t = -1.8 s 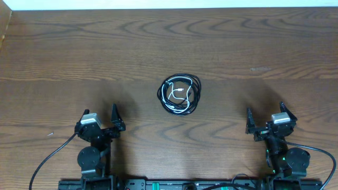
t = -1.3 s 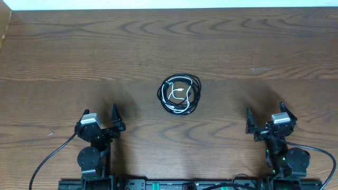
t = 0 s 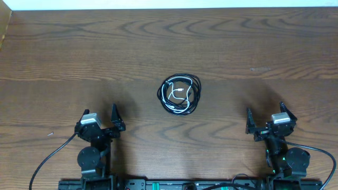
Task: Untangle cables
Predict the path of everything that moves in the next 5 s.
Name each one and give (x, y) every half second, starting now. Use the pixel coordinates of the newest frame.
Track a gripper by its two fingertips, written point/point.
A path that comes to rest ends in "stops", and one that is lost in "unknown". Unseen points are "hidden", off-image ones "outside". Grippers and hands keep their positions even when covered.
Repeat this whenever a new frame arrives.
robot's left gripper: (89, 111)/(114, 106) (89, 111)/(114, 106) (87, 108)/(114, 104) (83, 97)/(113, 95) (84, 88)/(113, 87) (90, 83)/(118, 83) (93, 74)/(120, 73) (118, 71)/(143, 72) (132, 70)/(154, 67) (155, 77)/(172, 73) (161, 80)/(178, 76)
robot's right gripper: (248, 108)/(278, 103) (249, 107)/(279, 102) (248, 107)/(279, 100) (248, 107)/(280, 98) (247, 105)/(279, 95) (241, 88)/(270, 73) (235, 75)/(256, 60) (233, 72)/(253, 58) (236, 64)/(253, 59) (237, 64)/(251, 63) (237, 64)/(251, 63)

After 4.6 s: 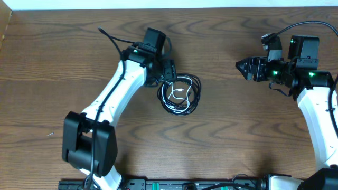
black coiled cable: (180, 94) (180, 94) (180, 94) (180, 94) (180, 94) (180, 94) (180, 94) (182, 94) (187, 84) (175, 87) (167, 88)
white USB cable: (177, 94) (177, 94) (177, 94) (177, 94) (177, 94) (177, 94) (177, 94) (180, 96) (187, 77) (184, 67) (182, 62)
robot's left gripper: (157, 78)/(174, 74) (161, 80)/(178, 76) (164, 79)/(179, 75) (168, 85)/(181, 81) (169, 92)/(178, 90) (170, 92)/(177, 90) (173, 90)/(175, 90) (181, 80)/(182, 79) (182, 53)/(183, 53) (180, 30)/(181, 31) (179, 27)/(180, 28)
robot's right gripper: (237, 64)/(251, 63) (237, 64)/(252, 63) (237, 64)/(252, 63) (237, 64)/(252, 63) (237, 65)/(253, 64) (237, 65)/(253, 64) (237, 65)/(253, 64) (235, 65)/(251, 64) (217, 66)/(231, 63) (208, 67)/(223, 63) (203, 62)/(216, 60)

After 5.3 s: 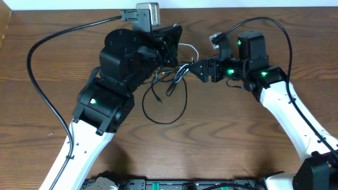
black coiled cable: (166, 88) (168, 87) (156, 96) (147, 92) (148, 84) (147, 83) (156, 84) (171, 84) (183, 86) (183, 88) (183, 91)
white USB cable: (183, 63) (189, 60) (162, 84) (156, 66) (162, 51) (162, 53) (159, 56) (155, 56) (154, 57) (165, 64) (177, 72)
robot's left gripper: (179, 28)/(180, 28) (183, 37)/(184, 37) (147, 37)/(148, 37) (147, 12)/(148, 11) (142, 2)/(143, 2) (142, 7)/(143, 6) (143, 8)/(143, 7) (126, 12)/(126, 11) (113, 36)/(114, 36) (118, 61)/(134, 52) (134, 68)/(149, 60)
robot's right gripper: (190, 67)/(203, 62) (204, 49)/(206, 49) (251, 49)/(251, 49) (216, 53)/(225, 54) (184, 65)/(195, 61) (158, 86)/(166, 77) (151, 96)/(157, 89) (165, 91)/(165, 91) (192, 83)/(192, 83) (197, 79)/(198, 79) (188, 84)/(201, 86)

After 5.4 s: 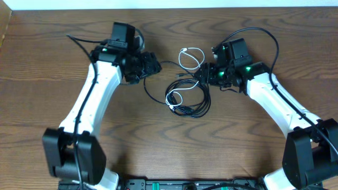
black coiled cable: (183, 93) (183, 93) (183, 93) (183, 93) (184, 94) (184, 94) (184, 94) (184, 94) (181, 77) (177, 68) (174, 63)
white USB cable: (186, 78) (186, 78) (186, 78) (186, 78) (186, 77) (186, 77) (186, 77) (186, 77) (177, 60) (176, 53) (184, 41)
robot's left gripper: (146, 74)/(160, 68) (163, 90)/(173, 87) (162, 98)/(169, 96) (166, 101)/(167, 100) (170, 88)/(171, 88) (172, 59)/(173, 59) (154, 60)/(155, 60) (151, 61)/(152, 60) (151, 61)/(152, 60) (149, 62)/(156, 59) (149, 63)/(157, 59)
robot's right gripper: (195, 75)/(207, 78) (204, 73)/(217, 75) (204, 73)/(218, 75) (204, 73)/(218, 75) (202, 74)/(215, 76) (193, 76)/(207, 76) (178, 94)/(189, 95) (169, 94)/(176, 95) (173, 65)/(173, 65) (186, 45)/(186, 45) (194, 33)/(194, 33)

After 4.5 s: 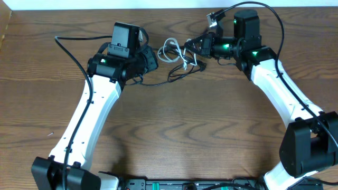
black coiled cable: (177, 68) (174, 63) (179, 72) (181, 72) (182, 72) (188, 76) (194, 91) stops
white USB cable: (176, 53) (184, 41) (179, 55) (186, 53) (196, 46) (226, 60) (240, 65) (261, 52) (283, 40) (307, 52) (330, 48)
robot's left gripper: (149, 62)/(156, 59) (149, 63)/(157, 59) (145, 62)/(162, 55) (161, 51)/(180, 43) (173, 64)/(189, 59) (169, 67)/(186, 62) (169, 67)/(186, 61) (164, 68)/(181, 64) (162, 69)/(180, 65) (153, 57)/(171, 53) (153, 57)/(171, 53)
robot's right gripper: (186, 45)/(186, 45) (194, 33)/(194, 33) (192, 42)/(192, 42) (192, 44)/(192, 44) (200, 34)/(200, 34) outside outside outside outside outside outside

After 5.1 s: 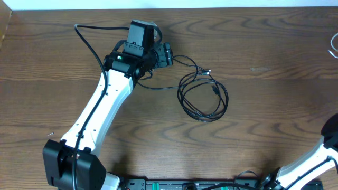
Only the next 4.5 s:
white USB cable: (334, 47) (327, 43) (322, 55) stops
robot's left gripper: (153, 56)/(171, 53) (152, 57)/(171, 53) (152, 57)/(171, 53) (152, 57)/(171, 54) (149, 52)/(170, 52) (179, 70)/(198, 77) (205, 97)/(219, 109) (206, 105)/(220, 116) (209, 106)/(222, 117) (210, 106)/(222, 115)
robot's right gripper: outside outside outside outside (337, 4)/outside (307, 12)/(335, 22) (303, 18)/(330, 27) stops

